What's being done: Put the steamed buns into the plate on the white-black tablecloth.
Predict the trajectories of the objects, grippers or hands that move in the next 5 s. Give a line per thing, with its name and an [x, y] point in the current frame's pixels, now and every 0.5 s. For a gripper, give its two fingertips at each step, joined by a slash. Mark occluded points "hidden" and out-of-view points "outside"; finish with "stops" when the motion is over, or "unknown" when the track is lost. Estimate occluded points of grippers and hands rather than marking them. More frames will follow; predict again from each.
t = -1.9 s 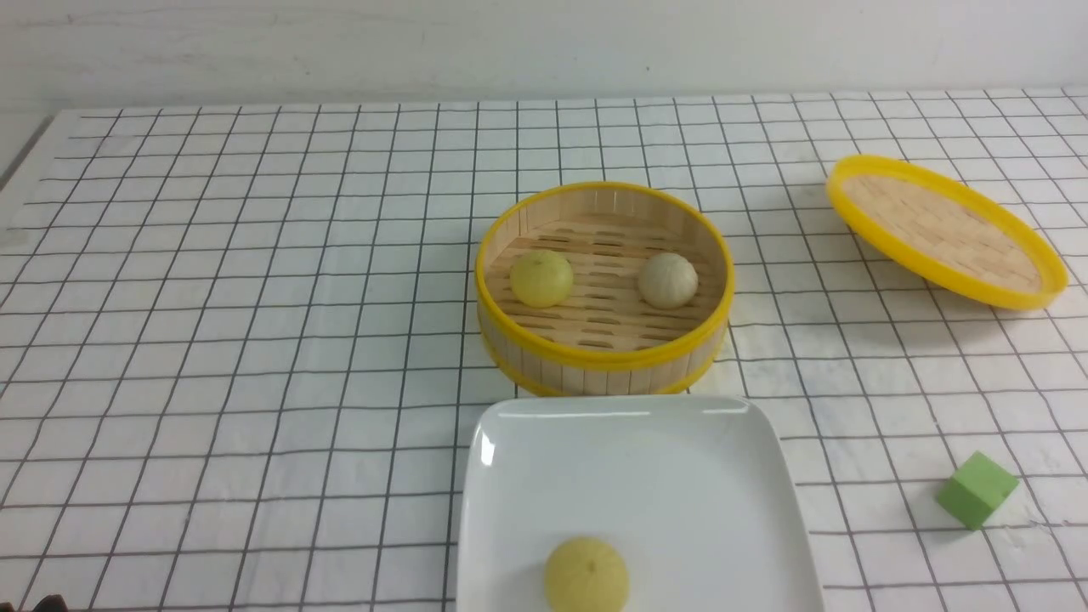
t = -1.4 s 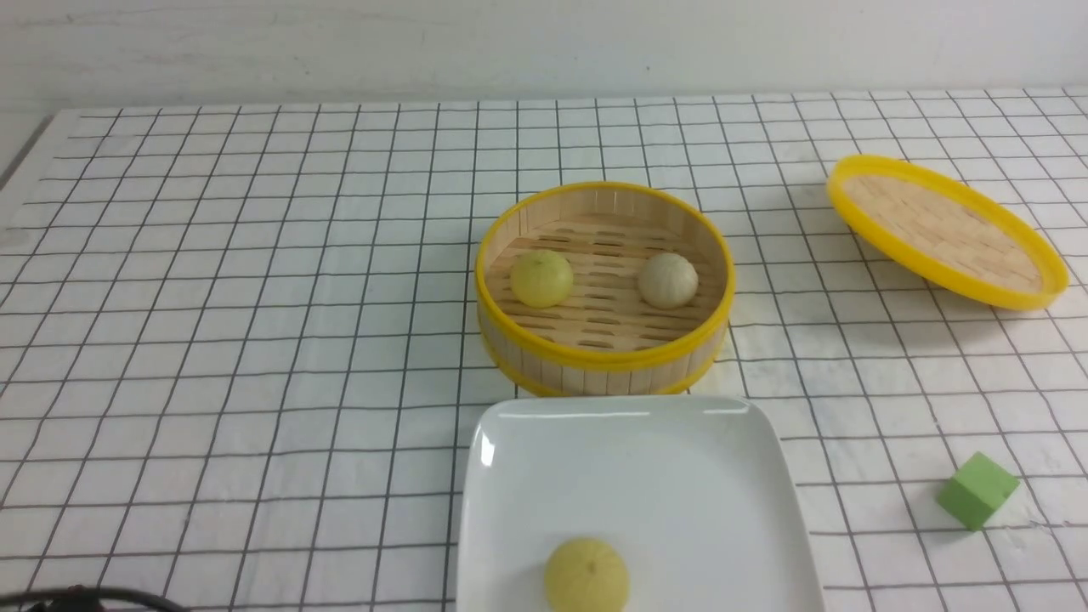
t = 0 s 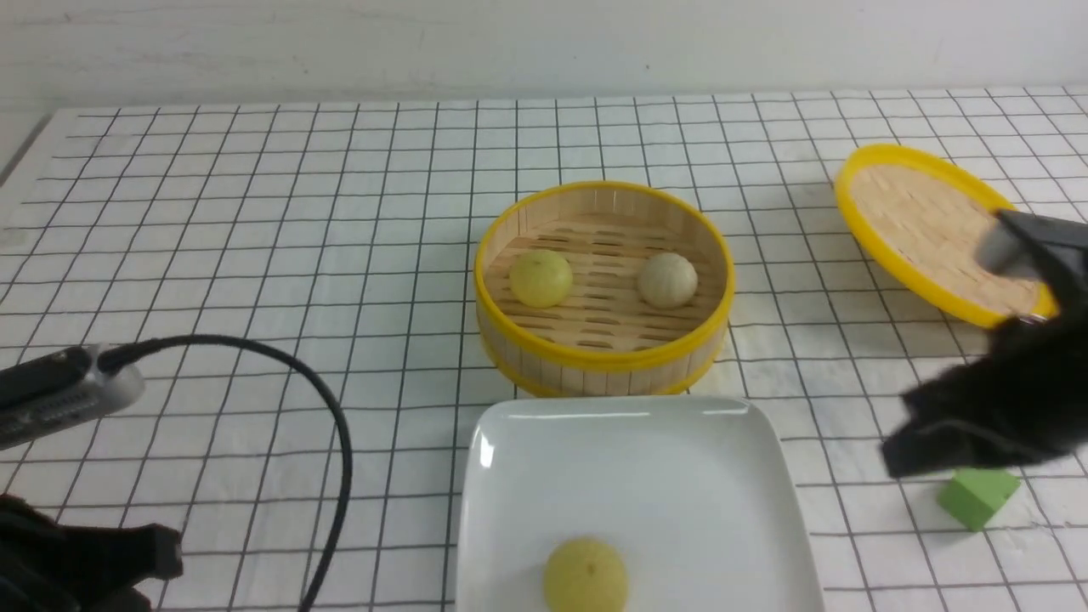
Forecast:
white steamed bun: [668, 280] [668, 280] [658, 262] [706, 430] [711, 476] [707, 488] stops
yellow steamed bun: [542, 277] [542, 277] [542, 277] [542, 277] [542, 277] [542, 277] [542, 277] [542, 260] [546, 247] [573, 419] [591, 451]
robot's left gripper: outside outside [140, 599]/[150, 596] [143, 529]/[157, 525] [146, 461]/[169, 451] [294, 345]/[295, 345] [505, 240]/[537, 238] [525, 279]/[550, 283] [517, 143]/[520, 144] [578, 447]/[593, 451] [576, 428]/[621, 437]
robot's right gripper: [896, 463]/[901, 463] [656, 267]/[693, 258] [651, 257]/[657, 255] [721, 410]/[730, 408] [675, 468]/[746, 440] [956, 371]/[961, 369] outside [1077, 554]/[1078, 554] [1075, 554]/[1078, 553] [1079, 560]/[1083, 558] outside

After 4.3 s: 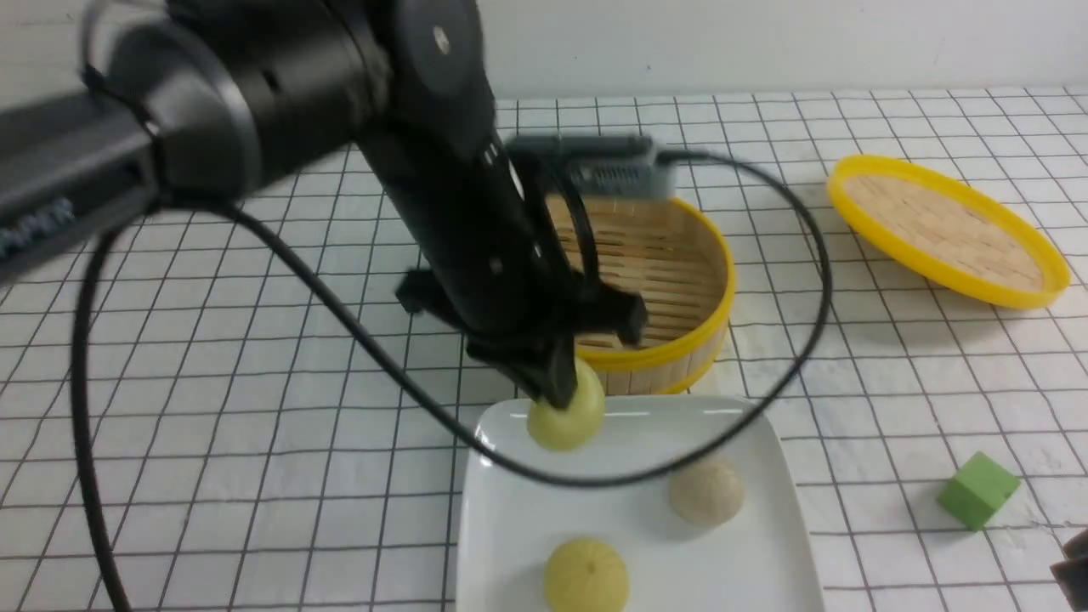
yellow steamed bun: [566, 406] [584, 438] [595, 457] stops
robot's left gripper: [552, 384]/[557, 385] [580, 430]/[626, 438] [583, 413]/[586, 414] [584, 411]/[585, 411] [581, 410]/[582, 410] [545, 322]/[546, 322] [176, 317]/[177, 317] [251, 432]/[253, 432] [253, 550]/[257, 551] [79, 596]/[87, 596] outside
robot's right gripper: [1077, 559]/[1081, 558] outside outside outside outside outside outside stops

